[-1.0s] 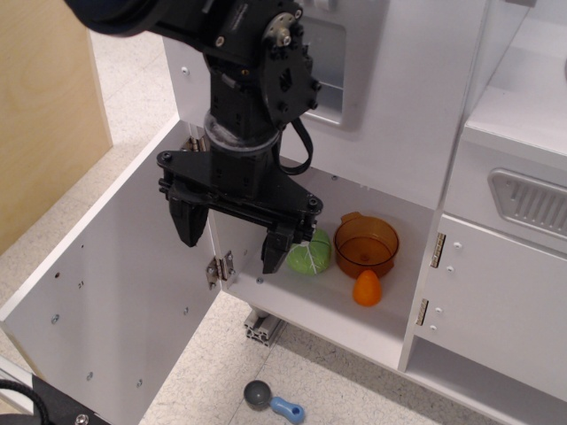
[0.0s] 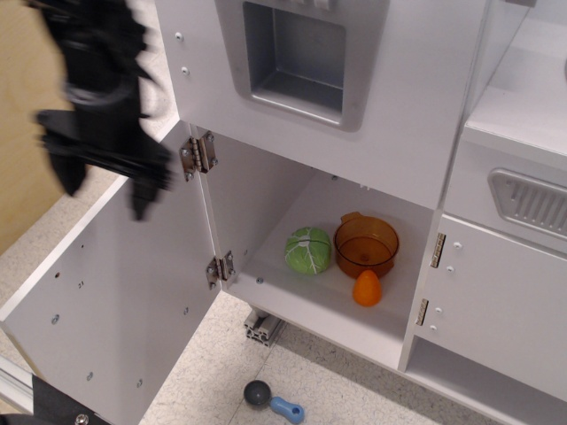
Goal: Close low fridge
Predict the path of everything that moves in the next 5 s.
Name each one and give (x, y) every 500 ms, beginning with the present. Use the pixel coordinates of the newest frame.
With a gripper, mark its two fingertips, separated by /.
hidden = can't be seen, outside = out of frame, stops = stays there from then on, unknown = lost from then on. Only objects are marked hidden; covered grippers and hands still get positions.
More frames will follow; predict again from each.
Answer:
white lower fridge door: (120, 288) (128, 292) (137, 295) (150, 298) (180, 297) (209, 296) (227, 296) (241, 296) (263, 291) (297, 269) (308, 255)
black robot gripper: (71, 195)/(139, 220) (81, 211)/(149, 236) (91, 228)/(159, 252) (98, 240)/(166, 264) (94, 236)/(160, 259) (90, 233)/(155, 254) (114, 250)/(176, 269) (144, 272)/(203, 290) (184, 284)/(243, 300) (245, 277)/(308, 289) (278, 274)/(338, 285)

